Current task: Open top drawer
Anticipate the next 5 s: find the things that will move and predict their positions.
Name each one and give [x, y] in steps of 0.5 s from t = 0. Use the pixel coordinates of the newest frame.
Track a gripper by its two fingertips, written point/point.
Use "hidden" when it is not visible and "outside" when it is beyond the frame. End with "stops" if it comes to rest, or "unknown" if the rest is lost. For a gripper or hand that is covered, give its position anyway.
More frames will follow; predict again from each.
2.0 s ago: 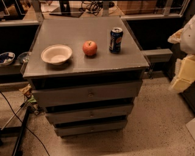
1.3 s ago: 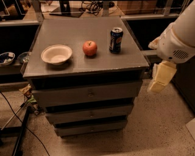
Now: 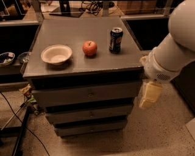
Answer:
robot gripper with yellow fingers: [140, 60]/[142, 107] [134, 66]/[135, 111] [132, 69]/[132, 113] [128, 71]/[128, 114] [122, 73]/[122, 113] [115, 74]/[115, 112] [113, 76]/[112, 112] [112, 77]/[110, 112] [110, 77]/[108, 110] [109, 78]/[107, 110] [108, 79]/[107, 111]

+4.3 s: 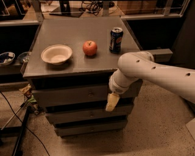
gray wooden top drawer: [88, 91] [88, 91] [88, 91] [88, 92] [88, 94] [88, 95] [88, 96] [88, 97] [89, 98] [89, 100] [89, 101]
robot gripper with yellow fingers: [110, 77]/[108, 110] [108, 78]/[107, 111] [107, 80]/[106, 110] [107, 82]/[106, 106] [106, 86]/[106, 97] [106, 88]/[106, 97] [105, 89]/[106, 97] [105, 91]/[106, 98] [107, 95]/[108, 101] [109, 98]/[109, 103] [111, 101]/[111, 105]

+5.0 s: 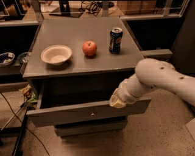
robot gripper with yellow fingers: [111, 101]/[111, 105] [111, 101]/[112, 105] [111, 101]/[112, 105] [111, 99]/[113, 114] [113, 91]/[115, 119] [115, 85]/[117, 123] [115, 88]/[118, 125] [115, 90]/[118, 127] [114, 92]/[118, 128] [114, 97]/[116, 121] [113, 103]/[114, 114]

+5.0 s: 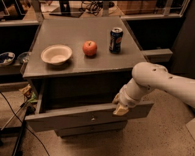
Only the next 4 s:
gray wooden top drawer: [89, 104] [90, 104] [90, 105] [90, 106] [90, 108] [90, 109] stops
robot gripper with yellow fingers: [113, 103]/[114, 114] [113, 104]/[115, 115] [114, 106]/[115, 117] [115, 108]/[116, 118] [115, 111]/[117, 120] [116, 114]/[117, 122] [116, 115]/[117, 124] [116, 112]/[118, 128] [117, 104]/[121, 141]

